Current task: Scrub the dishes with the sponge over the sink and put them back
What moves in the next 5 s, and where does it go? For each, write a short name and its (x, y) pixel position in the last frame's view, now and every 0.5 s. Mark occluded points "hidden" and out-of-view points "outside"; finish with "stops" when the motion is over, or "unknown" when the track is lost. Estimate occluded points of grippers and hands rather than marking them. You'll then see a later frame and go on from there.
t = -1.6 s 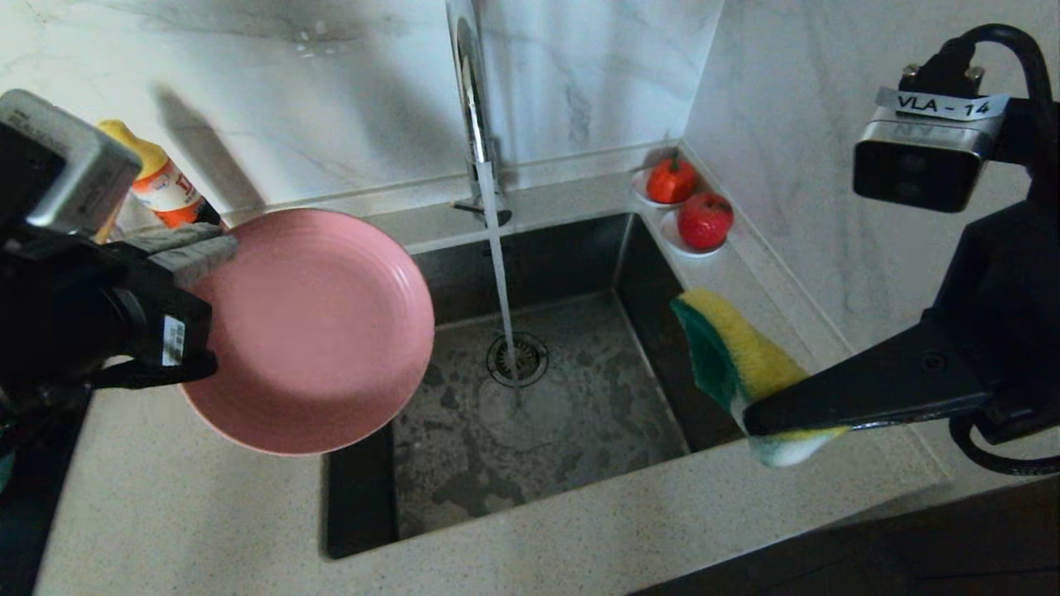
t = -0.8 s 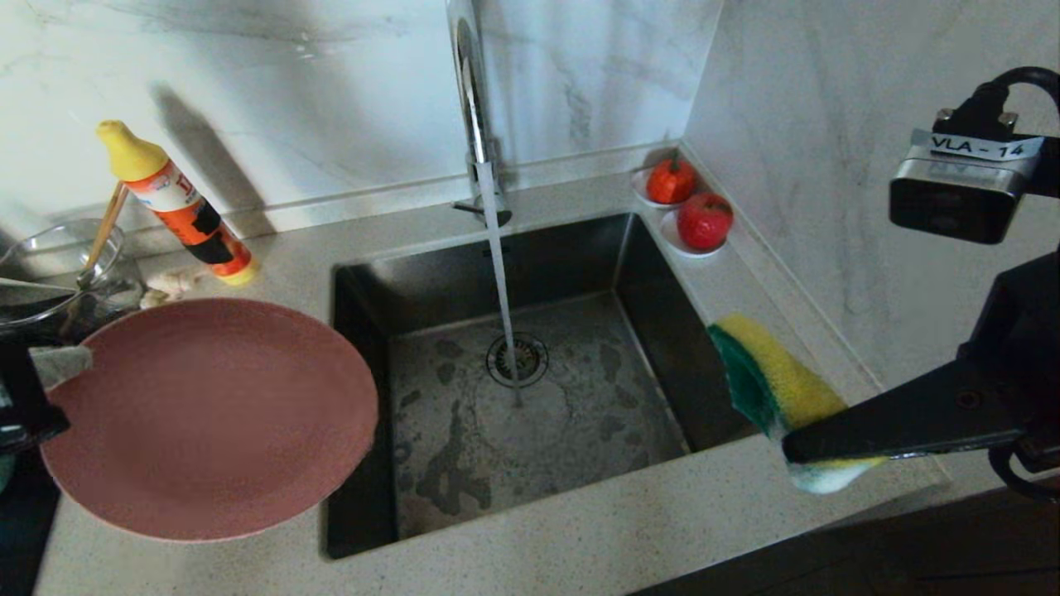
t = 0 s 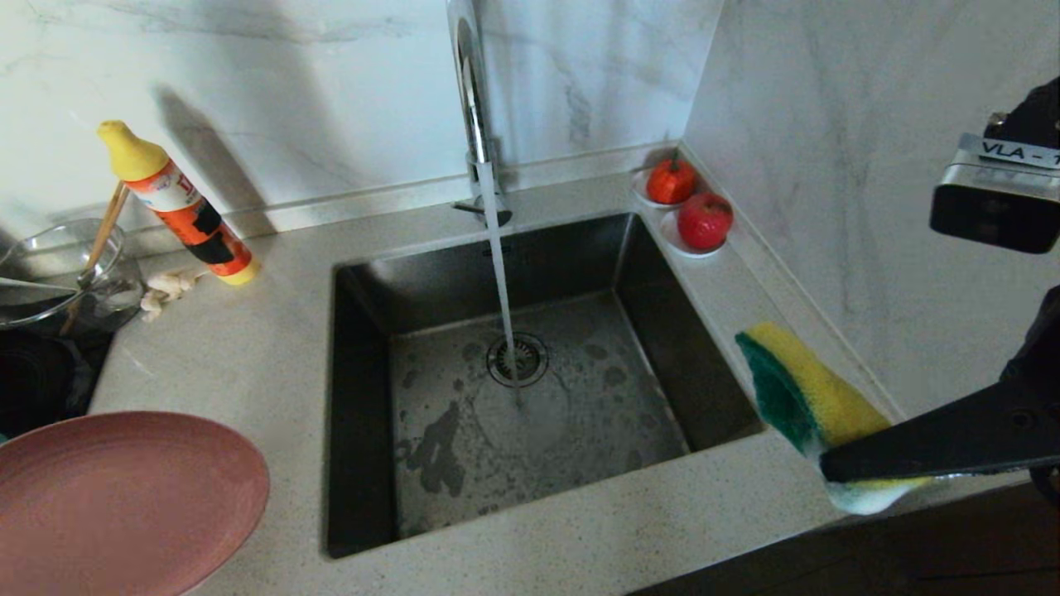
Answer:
pink plate: (93, 515) (108, 487) (122, 458) (131, 429) (131, 434) (131, 449) stops
yellow and green sponge: (823, 417) (817, 411) (810, 406) (800, 407) (802, 409) (802, 413) (806, 414) (822, 410) (836, 420) (850, 430) (852, 439)
robot's left gripper: outside outside outside outside outside outside (66, 423) (161, 384) (295, 310) (388, 295) (407, 277)
robot's right gripper: (879, 407) (881, 403) (857, 394) (843, 396) (844, 397) (842, 402) (844, 405) (871, 395) (885, 400) (912, 423) (906, 434)

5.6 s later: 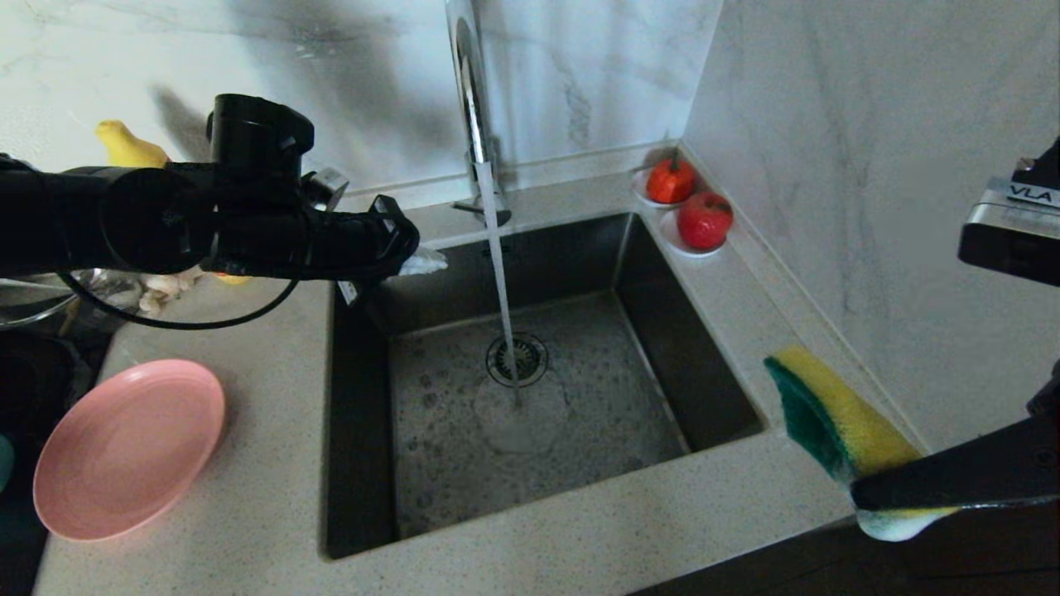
yellow and green sponge: (853, 442) (858, 446) (860, 450) (855, 455) (846, 456) (832, 449) (830, 441) stops
robot's left gripper: (421, 248) (427, 233) (434, 215) (437, 208) (434, 203) (431, 196) (428, 211) (431, 211) (437, 201) stops
robot's right gripper: (905, 437) (911, 441) (906, 444) (901, 446) (896, 463) (871, 449) (873, 431) stops

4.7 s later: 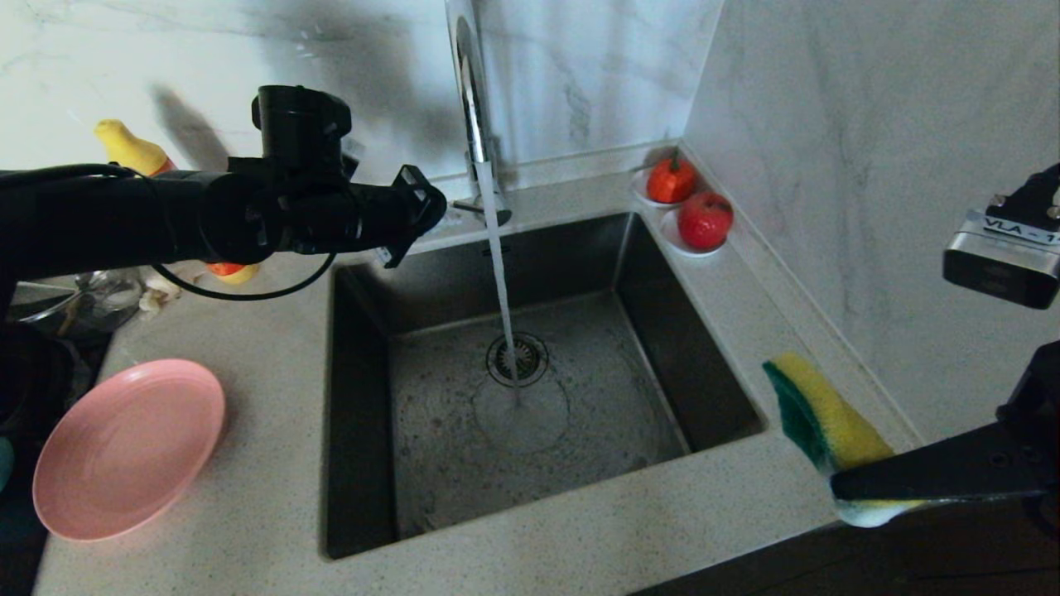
yellow and green sponge: (836, 439) (836, 438) (835, 441) (836, 444) (835, 447) (835, 445) (835, 445) (836, 445) (836, 447) (835, 449) (838, 461)
robot's left gripper: (439, 207) (442, 204) (441, 202) (444, 202) (443, 192) (443, 189) (441, 186) (440, 183) (438, 181) (425, 187) (280, 198)
robot's right gripper: (876, 432) (876, 429) (876, 430) (873, 437) (871, 438) (870, 437) (871, 437) (873, 436) (877, 438) (872, 442) (863, 450)

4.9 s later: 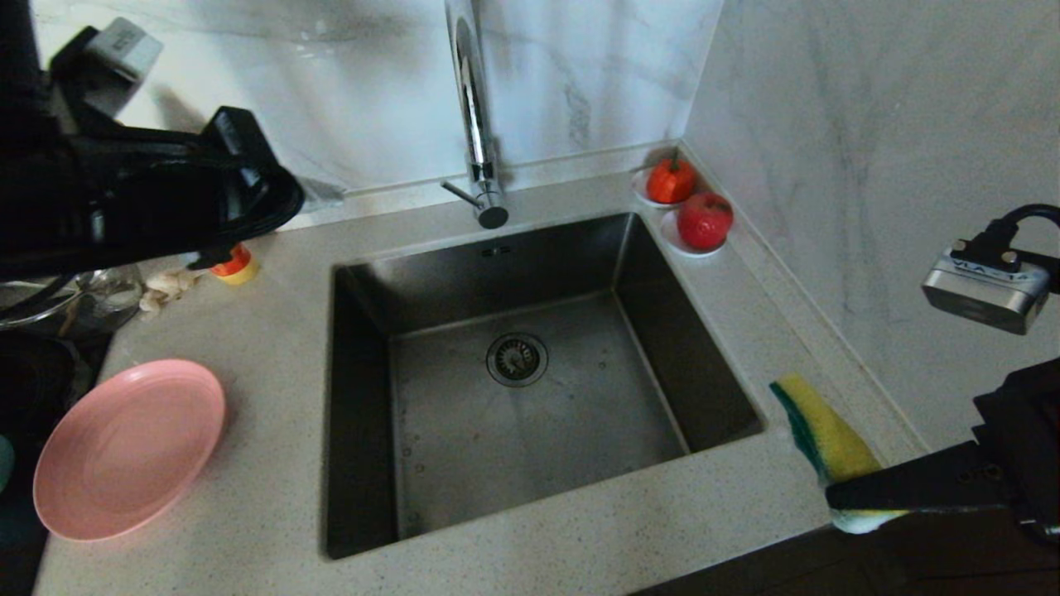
yellow and green sponge: (833, 454) (859, 506) (869, 534) (883, 544) (893, 562) (920, 580) (957, 594) (927, 594) (885, 562) (863, 504) (841, 466)
robot's left gripper: (312, 186) (41, 329) outside outside outside stops
robot's right gripper: (860, 445) (887, 505) (900, 546) (917, 552) (916, 561) (956, 594) outside outside (898, 573) (871, 506) (839, 467)

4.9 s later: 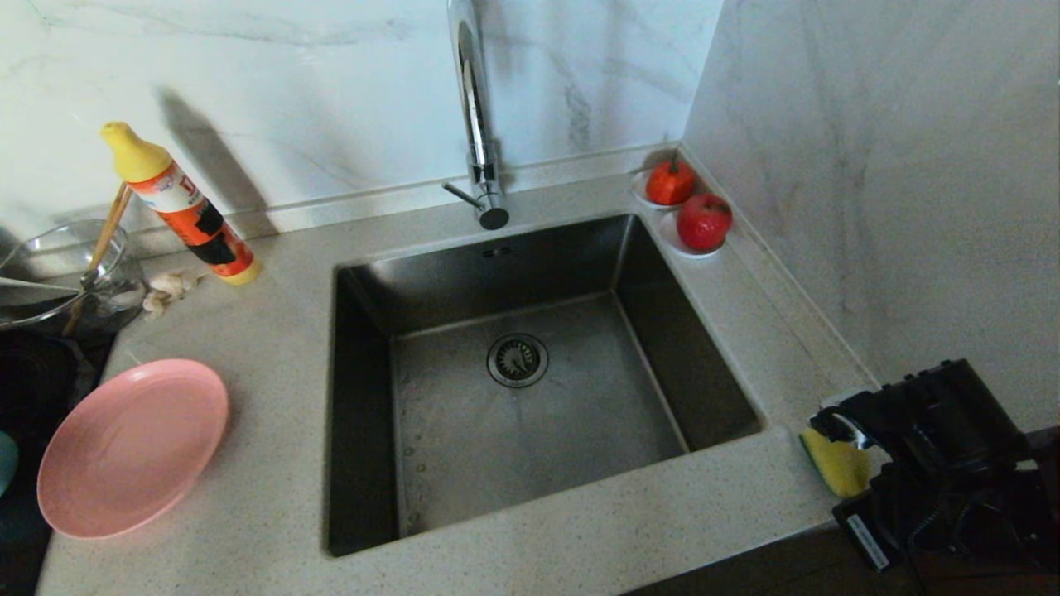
yellow and green sponge: (843, 467) (831, 458) (820, 449) (810, 441) (802, 437) stops
robot's right gripper: (842, 468) (825, 460) (820, 440) (823, 433) (821, 415) (833, 423) (839, 405) (887, 411) (1049, 471) (830, 381) outside

